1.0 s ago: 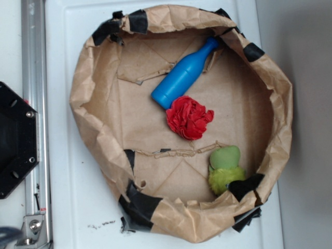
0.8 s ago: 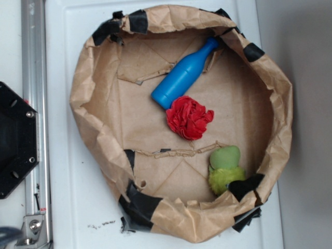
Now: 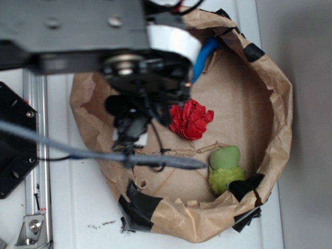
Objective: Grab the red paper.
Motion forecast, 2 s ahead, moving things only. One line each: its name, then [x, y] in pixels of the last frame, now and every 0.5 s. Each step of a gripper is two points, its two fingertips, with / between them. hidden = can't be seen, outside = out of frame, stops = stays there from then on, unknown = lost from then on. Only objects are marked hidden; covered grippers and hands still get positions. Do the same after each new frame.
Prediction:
crumpled red paper: [189, 118] [189, 118] [200, 117] [202, 103] [202, 84]
robot's right gripper: [150, 72]/[138, 129] [189, 106]/[167, 150] [214, 100]/[194, 138] [203, 94]/[192, 128] [189, 61]/[185, 105]

